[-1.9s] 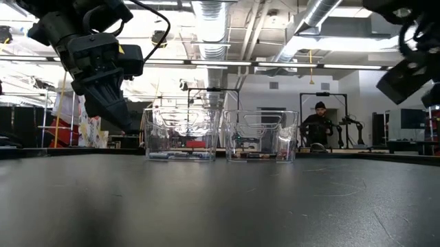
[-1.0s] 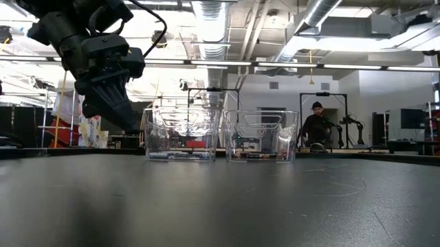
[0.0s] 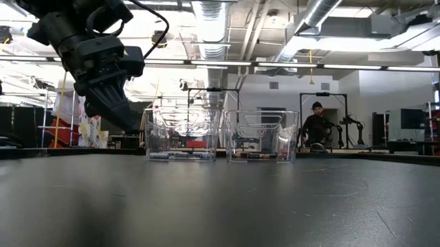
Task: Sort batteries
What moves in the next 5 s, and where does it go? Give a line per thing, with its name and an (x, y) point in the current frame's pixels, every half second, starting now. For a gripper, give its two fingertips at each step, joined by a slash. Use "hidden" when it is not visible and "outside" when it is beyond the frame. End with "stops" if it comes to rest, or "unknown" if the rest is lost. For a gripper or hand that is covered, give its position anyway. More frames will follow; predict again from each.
silver battery: hidden hidden hidden (272, 82) (197, 34) (186, 81) (189, 113) (192, 141) (193, 150) (193, 155) (193, 156)
robot's left gripper: (130, 129)/(131, 124) (131, 129)/(131, 125) (129, 130)/(128, 127) (115, 137)/(112, 134) (104, 146)/(102, 145) (114, 146)/(116, 145) (113, 146)/(117, 145) (113, 146)/(118, 145) (113, 146)/(119, 144) (112, 147)/(118, 145) (87, 153)/(89, 153)
robot's right gripper: outside outside outside (267, 77)/(269, 79) (196, 26)/(197, 28) (184, 77)/(186, 78) (189, 139)/(190, 139) (192, 140)/(193, 140) (192, 140)/(196, 140) (196, 112)/(203, 114) (221, 53)/(228, 58)

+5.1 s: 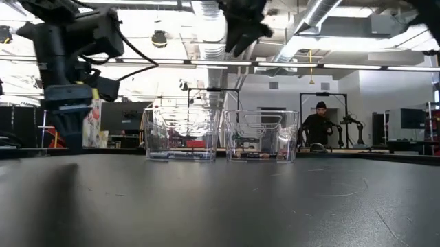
robot's left gripper: (78, 154)/(79, 154) (51, 157)/(46, 157) (17, 125)/(15, 122) outside outside outside outside outside outside outside (139, 89)/(142, 85)
robot's right gripper: (227, 51)/(235, 56) (289, 71)/(300, 82) (430, 95)/(436, 111) outside outside outside outside outside outside outside outside

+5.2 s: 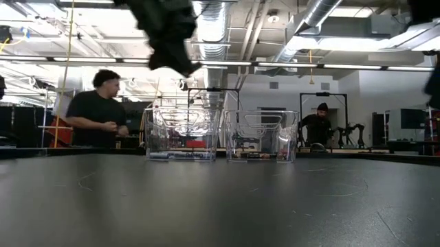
black and copper battery: (192, 69) (246, 99) (254, 125) (257, 143) (256, 156) stops
robot's left gripper: (187, 76)/(189, 73) (244, 101)/(245, 100) (251, 139)/(252, 139) (253, 138)/(254, 138) (252, 138)/(254, 138) (249, 126)/(253, 126) (244, 77)/(249, 73) (224, 86)/(229, 81) (106, 79)/(108, 71) outside outside
robot's right gripper: (432, 96)/(437, 108) (387, 101)/(403, 113) (367, 102)/(385, 114) (360, 107)/(378, 117) (358, 108)/(376, 118) (361, 107)/(379, 117) (393, 102)/(408, 114) outside outside stops

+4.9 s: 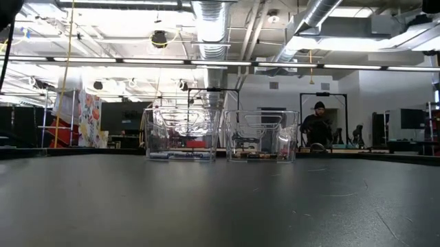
black and copper battery: hidden hidden hidden hidden hidden (18, 165) (27, 165) stops
robot's left gripper: outside outside outside outside outside (1, 167)/(5, 168) (22, 161)/(26, 161) (25, 152)/(29, 152) (22, 160)/(26, 161) (25, 160)/(28, 161) (27, 160)/(31, 160)

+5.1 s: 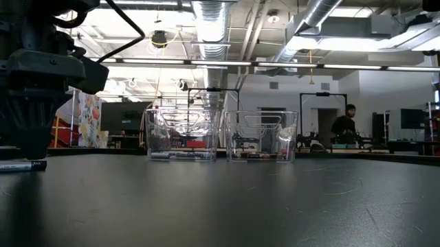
black and copper battery: (27, 165) (24, 165) (21, 165) (19, 165) (21, 164) (52, 150) (150, 115) (195, 126) (239, 137) (251, 142) (256, 144)
robot's left gripper: (27, 160)/(31, 160) (21, 170)/(25, 170) (5, 173)/(8, 174) outside outside/(1, 174) (44, 159)/(45, 160) (166, 103)/(167, 102) (228, 83)/(228, 82) (245, 130)/(246, 130) (257, 135)/(257, 135) (259, 143)/(259, 143)
robot's right gripper: outside outside outside outside outside outside (395, 99)/(405, 111) (349, 105)/(364, 115) (330, 108)/(347, 117) (331, 109)/(348, 118) (326, 108)/(344, 117)

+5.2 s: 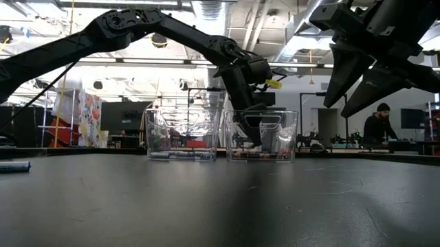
black and copper battery: (257, 145) (256, 149) (256, 152) stops
robot's left gripper: (258, 143)/(259, 144) (256, 138)/(257, 139) (246, 97)/(250, 95) (236, 73)/(240, 70) (129, 54)/(130, 48) (80, 83)/(77, 74) (44, 120)/(39, 115) outside outside outside outside
robot's right gripper: (326, 108)/(344, 117) (327, 108)/(344, 117) (338, 106)/(352, 115) (379, 98)/(389, 110) (391, 97)/(396, 108) stops

